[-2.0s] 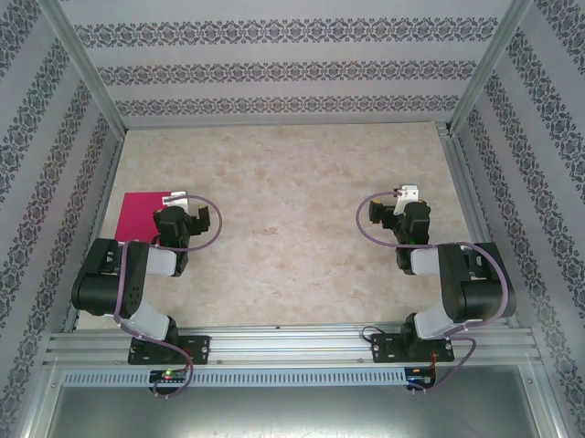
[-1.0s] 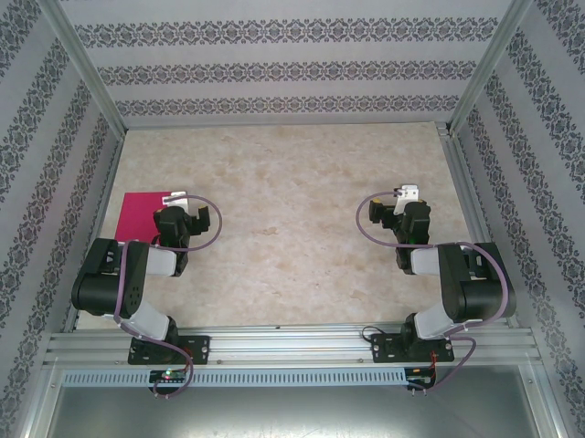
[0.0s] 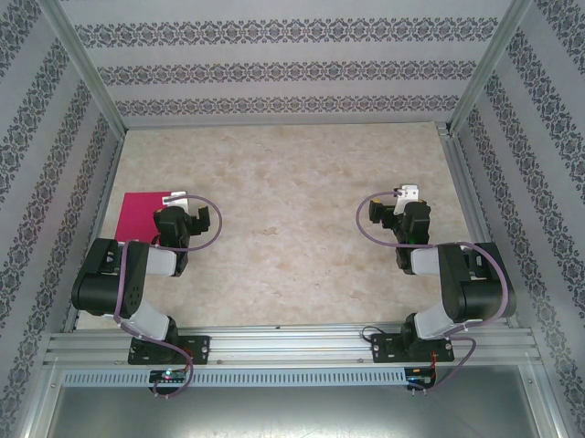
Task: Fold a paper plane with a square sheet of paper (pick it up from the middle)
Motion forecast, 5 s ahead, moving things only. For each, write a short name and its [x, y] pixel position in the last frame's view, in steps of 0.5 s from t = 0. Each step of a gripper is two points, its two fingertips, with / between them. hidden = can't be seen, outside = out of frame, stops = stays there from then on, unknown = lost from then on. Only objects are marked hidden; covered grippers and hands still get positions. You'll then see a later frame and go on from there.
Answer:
red square paper sheet: [149, 218] [149, 218] [149, 218] [149, 218] [160, 218] [211, 225] [222, 228] stops
robot's left gripper: [168, 210]/[200, 208] [168, 210]/[200, 208] [156, 197]/[189, 192] [149, 223]/[174, 205] [170, 226]/[190, 206] [223, 236]/[244, 217] [233, 225]/[257, 208] [175, 245]/[199, 223] [167, 252]/[192, 230] [167, 258]/[193, 237] [168, 257]/[195, 237]
robot's right gripper: [378, 200]/[409, 200] [377, 193]/[409, 193] [349, 185]/[369, 196] [302, 191]/[326, 195] [294, 205]/[320, 207] [308, 214]/[336, 218] [295, 219]/[316, 224] [225, 223]/[244, 226] [221, 236]/[240, 238] [257, 237]/[277, 237] [207, 231]/[225, 229]

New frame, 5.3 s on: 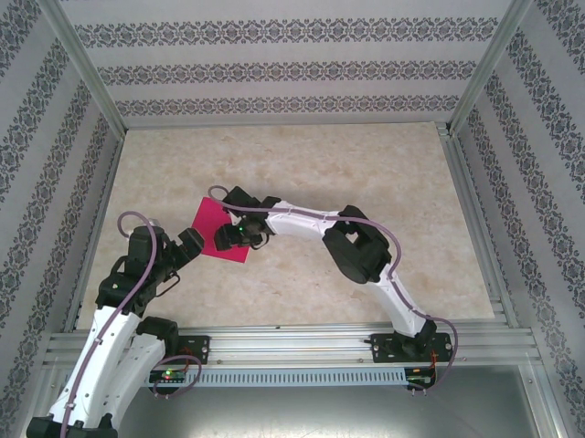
red square paper sheet: [223, 229] [225, 230] [226, 231] [234, 234] [253, 240] [272, 246] [292, 245] [308, 245] stops
robot's left gripper: [170, 257]/[197, 239] [192, 252]/[217, 236] [175, 253]/[202, 235] [175, 253]/[202, 236] [206, 252]/[232, 239] [208, 252]/[234, 240] [228, 253]/[255, 244] [229, 246]/[256, 237] stops
robot's right gripper: [222, 245]/[241, 243] [277, 253]/[296, 250] [222, 240]/[239, 238] [252, 258]/[269, 254] [291, 244]/[308, 242] [268, 236]/[284, 237] [300, 235]/[318, 237] [296, 233]/[326, 229] [295, 242]/[326, 240] [292, 250]/[320, 242] [289, 244]/[319, 239]

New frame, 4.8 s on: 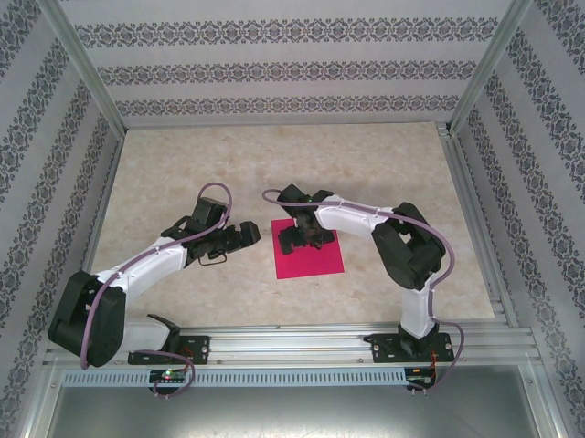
red square paper sheet: [306, 245] [306, 245] [306, 245] [306, 245] [305, 244] [305, 243] [291, 228] [285, 226] [285, 233] [285, 232] [279, 220]
robot's right gripper: [290, 249]/[319, 241] [291, 247]/[320, 242] [292, 246]/[321, 241] [291, 247]/[320, 242] [291, 246]/[318, 242] [297, 244]/[310, 242] [289, 226]/[298, 228] [278, 218]/[285, 224] [284, 230]/[298, 238] [285, 228]/[295, 234] [279, 211]/[287, 218]

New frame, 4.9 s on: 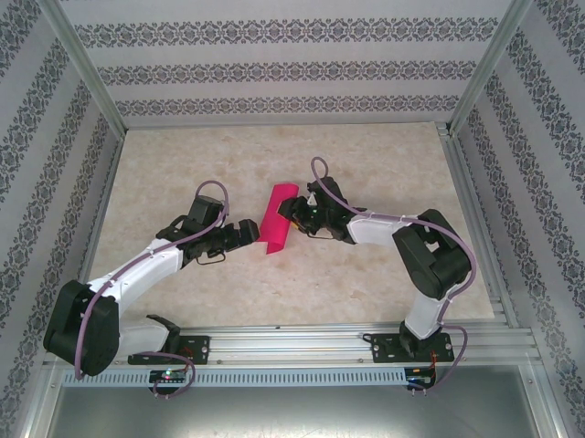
red square paper sheet: [279, 217] [281, 229] [284, 232] [285, 234] [285, 234] [284, 234] [283, 234] [282, 233] [281, 232] [281, 232] [287, 235]
robot's right gripper: [279, 212]/[287, 219] [281, 227]/[294, 236] [290, 232]/[304, 239] [285, 231]/[297, 237] [294, 232]/[304, 236] [287, 225]/[300, 230] [279, 227]/[290, 232] [288, 230]/[298, 235] [284, 228]/[296, 234] [282, 229]/[290, 233] [288, 231]/[296, 236]

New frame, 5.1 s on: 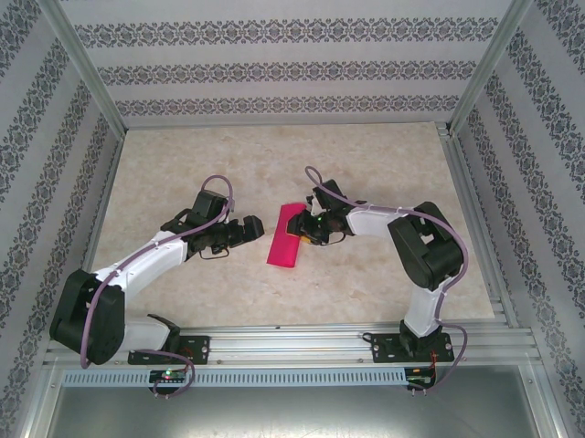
robot's left gripper: [234, 241]/[261, 232] [237, 237]/[263, 228] [241, 234]/[267, 225] [245, 231]/[269, 222] [246, 228]/[269, 219] [247, 229]/[269, 220] [255, 227]/[261, 224] [268, 230]/[268, 229] [275, 230]/[275, 230] [270, 227]/[270, 227] [266, 224]/[266, 224]

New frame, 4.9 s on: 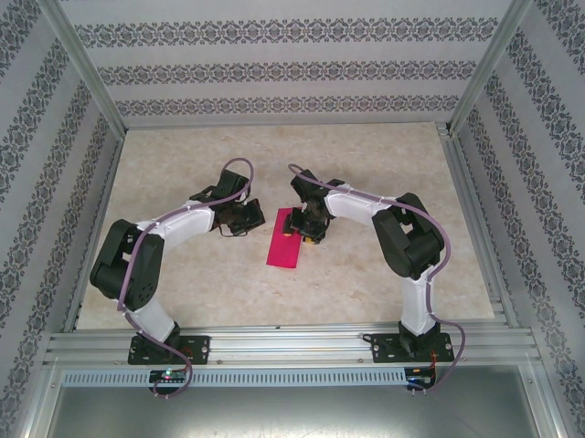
robot's left gripper: [262, 223]/[263, 222] [277, 230]/[277, 229] [278, 233]/[279, 233] stops
robot's right gripper: [290, 235]/[306, 241] [290, 235]/[306, 241] [290, 235]/[306, 241] [288, 233]/[306, 239] [292, 220]/[292, 220] [288, 233]/[288, 233] [294, 244]/[294, 244] [295, 243]/[295, 243] [293, 250]/[293, 250] [291, 247]/[291, 247] [289, 258]/[289, 258]

